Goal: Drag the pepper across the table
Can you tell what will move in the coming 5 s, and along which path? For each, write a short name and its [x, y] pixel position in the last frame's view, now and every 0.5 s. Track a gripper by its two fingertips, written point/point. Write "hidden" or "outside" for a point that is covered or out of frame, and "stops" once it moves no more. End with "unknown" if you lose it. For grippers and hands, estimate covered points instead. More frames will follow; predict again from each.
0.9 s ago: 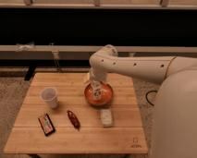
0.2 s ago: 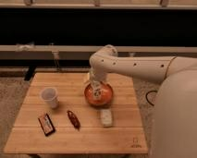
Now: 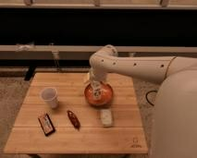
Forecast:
robot's right gripper: [85, 84]/[105, 83] [85, 84]/[105, 83] [85, 84]/[105, 83] [85, 84]/[105, 83] [83, 92]/[104, 90] [76, 113]/[97, 105] [75, 123]/[93, 113] [73, 127]/[91, 116] [73, 128]/[91, 116] [69, 133]/[87, 121] [71, 135]/[86, 125]

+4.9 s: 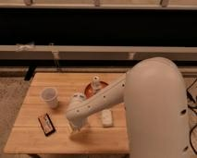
dark red pepper: [74, 120] [74, 120] hidden hidden hidden [84, 125] [90, 125] [94, 127] [97, 129] [100, 132] [102, 132]
robot's right gripper: [70, 136]/[87, 124] [76, 133]/[82, 128] [77, 132]/[81, 129] [79, 131]/[83, 129] [83, 134]/[87, 131] [90, 136]/[94, 133] [95, 137]/[99, 135] [99, 139]/[103, 136] [100, 143]/[110, 136] [102, 146]/[120, 134] [105, 146]/[124, 134]

